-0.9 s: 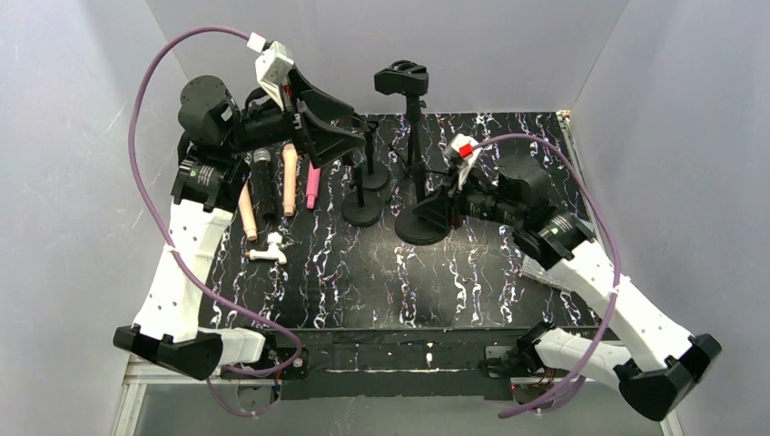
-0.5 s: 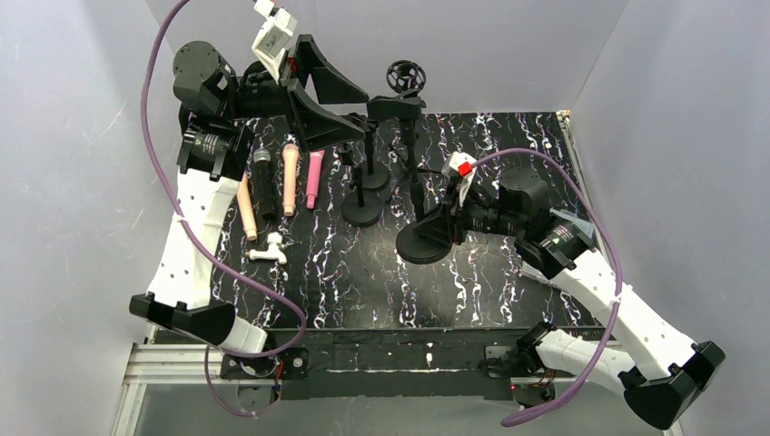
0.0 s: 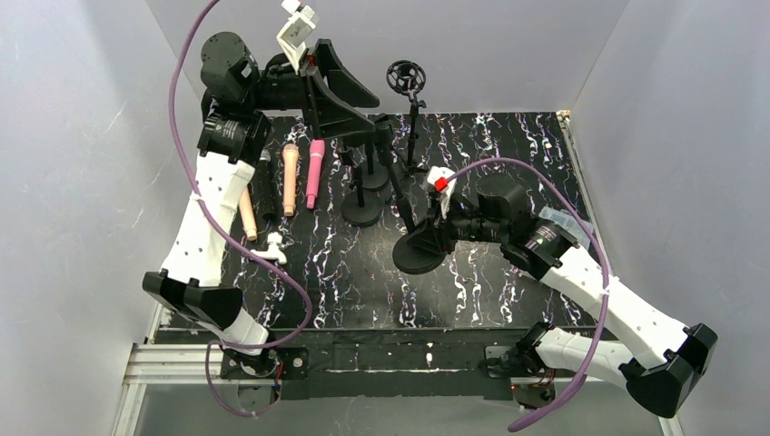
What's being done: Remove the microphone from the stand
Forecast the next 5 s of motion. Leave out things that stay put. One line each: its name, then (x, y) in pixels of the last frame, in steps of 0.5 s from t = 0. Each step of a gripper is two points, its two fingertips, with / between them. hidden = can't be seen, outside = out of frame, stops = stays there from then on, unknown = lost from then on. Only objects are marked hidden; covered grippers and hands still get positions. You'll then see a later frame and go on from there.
black round-base microphone stand: (401, 199) (403, 202) (404, 205) (406, 208) (408, 208) (413, 203) (420, 196) (430, 192) (427, 186) (424, 182) (425, 189)
robot's left gripper: (378, 103)/(374, 124) (378, 123)/(374, 136) (375, 138)/(371, 153) (380, 150)/(378, 156) (395, 170)/(395, 175) (390, 145)/(401, 171) (329, 126)/(364, 135) (331, 172)/(362, 175) (336, 185)/(365, 187) (339, 188)/(367, 191) (339, 192)/(367, 195)
robot's right gripper: (407, 238)/(409, 232) (412, 237)/(415, 232) (412, 240)/(415, 234) (410, 240)/(413, 234) (407, 233)/(410, 227) (409, 221)/(412, 216) (420, 211)/(425, 208) (430, 200)/(435, 198) (423, 190)/(428, 188) (421, 190)/(426, 188) (415, 194)/(441, 186)

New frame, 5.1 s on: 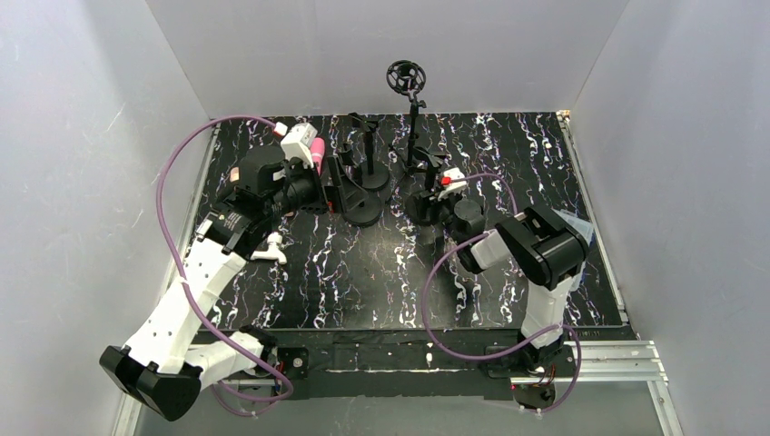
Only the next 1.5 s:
robot's left gripper: (339, 192)/(367, 195) (334, 191)/(365, 191) (326, 198)/(359, 197) (313, 193)/(349, 194)
robot's right gripper: (414, 194)/(438, 186) (430, 196)/(462, 189) (445, 184)/(480, 180) (446, 164)/(482, 158)

